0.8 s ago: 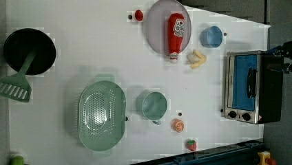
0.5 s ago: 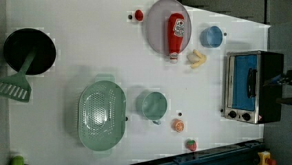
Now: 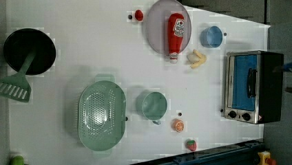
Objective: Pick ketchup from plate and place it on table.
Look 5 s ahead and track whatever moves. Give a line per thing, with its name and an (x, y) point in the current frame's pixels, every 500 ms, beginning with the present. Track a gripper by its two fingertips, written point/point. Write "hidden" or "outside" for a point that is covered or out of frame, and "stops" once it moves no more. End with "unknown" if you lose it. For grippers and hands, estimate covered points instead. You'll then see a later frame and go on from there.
red ketchup bottle: (176, 36) (176, 36) (176, 36) (176, 36) (176, 36) (175, 36) (175, 36) (188, 34) (209, 31) (234, 32) (259, 52)
black robot gripper: (274, 70)/(291, 87) (230, 59)/(245, 76) (206, 54)/(222, 63) (186, 50)/(202, 54) (175, 46)/(189, 49) (171, 42)/(185, 45) (168, 39)/(181, 41) (180, 35)/(193, 38) (200, 32)/(214, 35) (225, 32)/(238, 36) (250, 49)/(263, 51)

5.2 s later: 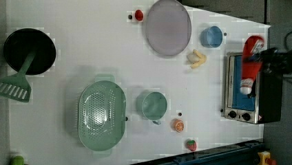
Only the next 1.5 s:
red ketchup bottle: (251, 63) (226, 82) (211, 85) (202, 88)
black robot gripper: (243, 60)/(257, 63) (218, 79)/(231, 84) (203, 83)/(216, 88) (195, 86)/(207, 90)

